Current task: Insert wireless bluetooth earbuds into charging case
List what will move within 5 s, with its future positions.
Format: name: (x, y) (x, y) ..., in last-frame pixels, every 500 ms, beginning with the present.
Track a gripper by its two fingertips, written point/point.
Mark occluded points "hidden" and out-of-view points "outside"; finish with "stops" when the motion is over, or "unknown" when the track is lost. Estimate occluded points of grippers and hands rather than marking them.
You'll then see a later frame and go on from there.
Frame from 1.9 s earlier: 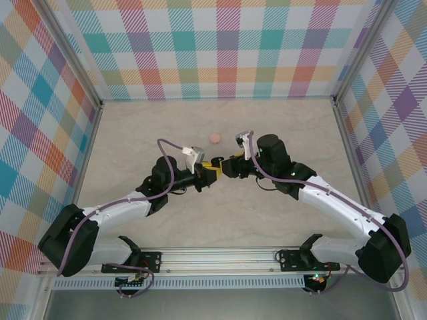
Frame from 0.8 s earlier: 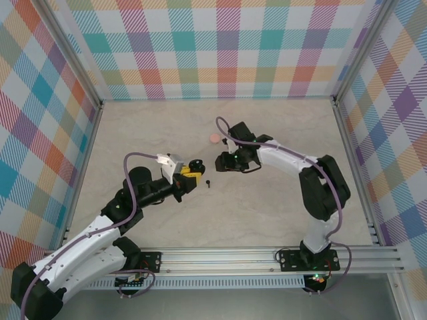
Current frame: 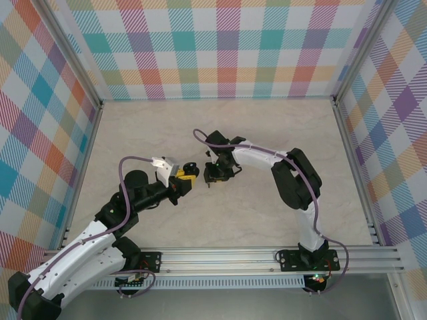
black round charging case: (190, 170) (190, 171) (191, 171) (193, 172) (194, 172) (195, 173) (195, 173) (195, 173) (195, 173) (198, 176) (206, 178)
black wireless earbud: (208, 183) (208, 183) hidden hidden hidden (231, 185) (231, 185) (231, 185) (233, 185) (234, 186) (237, 181)
robot's left gripper: (190, 173)/(193, 176) (190, 173)/(193, 176) (190, 174)/(193, 176) (193, 175)/(196, 178) (195, 175)/(198, 177) (195, 175)/(198, 177) (195, 175)/(198, 177) (195, 174)/(198, 177) (195, 174)/(198, 177) (197, 176)/(200, 179) (205, 181)/(208, 183)
robot's right gripper: (209, 180)/(215, 179) (208, 183)/(213, 182) (212, 182)/(214, 181) (230, 186)/(233, 186) (233, 187)/(241, 185) (227, 180)/(236, 178) (226, 184)/(235, 180) (227, 184)/(235, 181) (230, 184)/(235, 182) (230, 183)/(235, 182) (233, 177)/(238, 176)

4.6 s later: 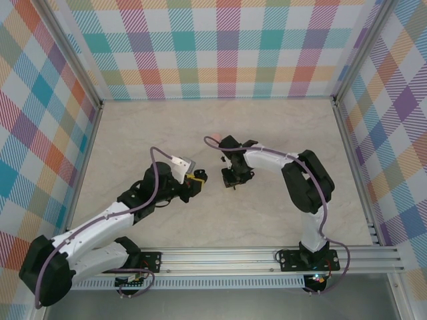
black round charging case: (199, 177) (208, 179) (218, 177) (220, 174) (221, 173) (220, 175) (219, 177) (222, 175) hidden (215, 189) (213, 185)
robot's left gripper: (199, 178)/(202, 180) (208, 181)/(211, 183) (217, 178)/(220, 181) (221, 175)/(223, 178) (221, 174)/(223, 177) (220, 178)/(222, 181) (220, 181)/(222, 184) (223, 176)/(225, 179) (220, 187)/(223, 188) (212, 189)/(216, 190) (212, 185)/(215, 187)
robot's right gripper: (230, 183)/(235, 181) (234, 175)/(239, 175) (231, 163)/(235, 163) (224, 159)/(228, 158) (223, 161)/(228, 160) (221, 164)/(227, 162) (218, 174)/(224, 171) (228, 167)/(236, 165) (244, 166)/(252, 166) stops

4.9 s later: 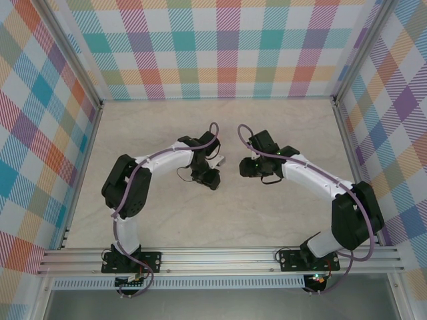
black round charging case: (213, 185) hidden hidden hidden hidden (220, 183) (220, 179) (220, 175) stops
robot's left gripper: (211, 185)/(214, 187) (216, 189)/(219, 190) (220, 187)/(223, 189) (221, 185)/(224, 186) (221, 185)/(223, 186) (218, 183)/(220, 185) (219, 178)/(221, 181) stops
robot's right gripper: (245, 168)/(254, 167) (236, 172)/(244, 172) (229, 175)/(236, 175) (228, 177)/(234, 178) (237, 178)/(245, 179) (252, 170)/(262, 170) (255, 168)/(265, 166) (258, 172)/(266, 169) (259, 171)/(265, 169) (260, 171)/(266, 170) (261, 173)/(267, 171)

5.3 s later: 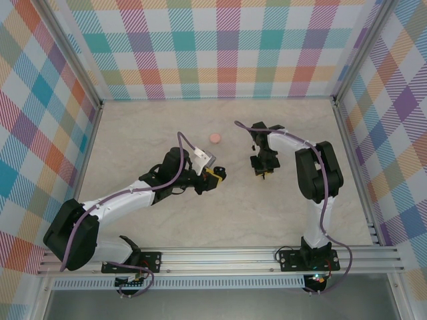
black round charging case: (219, 174) (216, 175) (216, 174) (219, 172) (224, 167) (229, 162) stops
black wireless earbud: (264, 176) (259, 178) (249, 171) (243, 161) (239, 155) (234, 156) (232, 157) (231, 157) stops
robot's left gripper: (218, 175)/(220, 178) (217, 175)/(219, 178) (216, 174)/(218, 177) (219, 173)/(222, 176) (226, 167)/(228, 170) (230, 164)/(232, 166) stops
robot's right gripper: (262, 173)/(266, 173) (259, 175)/(262, 175) (248, 168)/(251, 168) (244, 153)/(247, 153) (237, 149)/(240, 148) (232, 151)/(235, 149) (231, 150)/(234, 148) (230, 150)/(234, 148) (230, 151)/(233, 149) (230, 154)/(234, 151) (227, 155)/(232, 152)

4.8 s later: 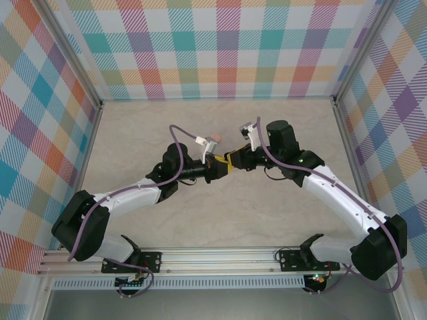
black round charging case: (230, 159) (230, 159) (230, 160) (230, 160) (229, 161) (228, 161) (229, 162) (229, 163) (234, 163) (237, 169) (233, 166)
robot's left gripper: (232, 162)/(233, 164) (232, 162)/(233, 164) (231, 164)/(233, 166) (230, 162)/(232, 165) (230, 163)/(232, 166) (229, 164)/(231, 167) (230, 165)/(232, 167) (229, 165)/(231, 168) (234, 164)/(235, 168) (238, 169)/(238, 173) (237, 165)/(238, 168)
robot's right gripper: (228, 154)/(233, 152) (227, 155)/(234, 150) (234, 150)/(242, 146) (240, 155)/(243, 153) (235, 156)/(238, 155) (230, 157)/(234, 155) (230, 154)/(236, 152) (248, 148)/(252, 147) (238, 152)/(241, 151) (234, 154)/(237, 153) (244, 148)/(248, 147)

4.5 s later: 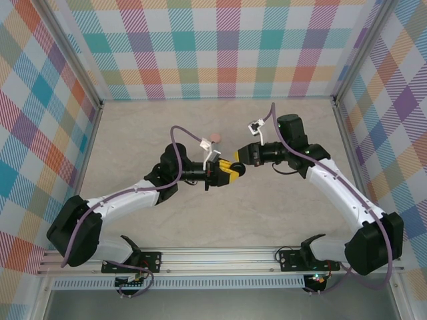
black round charging case: (237, 169) (233, 166) (230, 163) (224, 161) (219, 160) stops
robot's left gripper: (237, 169)/(238, 173) (237, 165)/(239, 168) (230, 164)/(233, 165) (218, 165)/(221, 165) (215, 162)/(218, 162) (210, 161)/(220, 160) (195, 154)/(208, 155) (167, 153)/(183, 156) (143, 153)/(166, 157) (142, 160)/(164, 163) (143, 155)/(165, 159)
robot's right gripper: (234, 154)/(237, 153) (243, 148)/(247, 148) (258, 148)/(264, 148) (258, 151)/(265, 150) (258, 153)/(264, 153) (258, 155)/(265, 154) (273, 158)/(283, 158) (298, 160)/(310, 162) (303, 158)/(317, 161) (290, 158)/(305, 159) (288, 152)/(303, 152)

